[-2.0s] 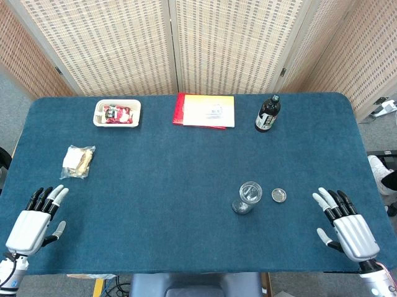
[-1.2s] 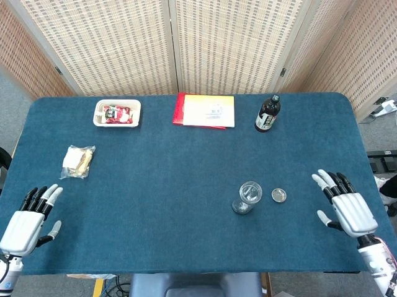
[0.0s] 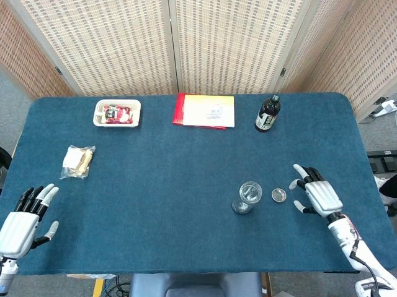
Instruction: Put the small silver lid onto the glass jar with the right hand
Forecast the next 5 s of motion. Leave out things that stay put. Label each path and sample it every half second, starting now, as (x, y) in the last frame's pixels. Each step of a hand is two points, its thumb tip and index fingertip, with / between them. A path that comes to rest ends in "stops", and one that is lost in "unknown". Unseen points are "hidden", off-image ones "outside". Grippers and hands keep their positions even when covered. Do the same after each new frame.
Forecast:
small silver lid: (279, 196) (279, 196) (279, 196) (279, 196) (279, 195) (279, 194) (277, 194) (278, 192) (275, 190) (263, 188) (254, 188)
left robot hand: (56, 223)/(58, 188) (53, 223)/(54, 189) (50, 223)/(49, 188) (49, 223)/(48, 188) (48, 224)/(46, 188) (46, 223)/(44, 188) (45, 222)/(43, 187) (46, 221)/(45, 186) (47, 220)/(45, 186) (44, 221)/(42, 186) (43, 222)/(40, 186)
right robot hand: (295, 202)/(290, 187) (288, 201)/(286, 191) (285, 199)/(283, 190) (283, 199)/(281, 191) (281, 199)/(280, 192) (278, 199)/(278, 193) (275, 197)/(277, 192) (275, 194)/(278, 189) (273, 192)/(274, 187) (262, 190)/(262, 184) (253, 189)/(253, 184)

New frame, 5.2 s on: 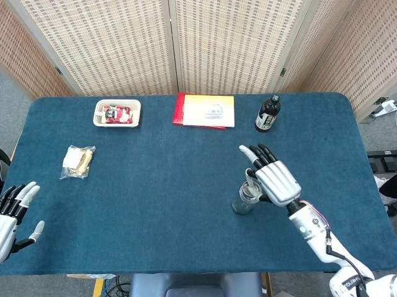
left robot hand: (42, 222)/(39, 187) (42, 222)/(39, 186) (41, 221)/(37, 186) (40, 221)/(36, 186) (39, 220)/(36, 185) (41, 219)/(38, 184) (41, 219)/(38, 184) (41, 219)/(37, 184) (43, 219)/(40, 184) (47, 218)/(45, 183) (57, 217)/(58, 183)
right robot hand: (250, 189)/(251, 184) (252, 189)/(253, 186) (257, 191)/(249, 177) (257, 190)/(248, 175) (259, 192)/(249, 177) (269, 206)/(259, 187) (269, 208)/(259, 189) (269, 207)/(259, 188) (284, 207)/(276, 182) (315, 211)/(310, 174) (341, 223)/(344, 187)

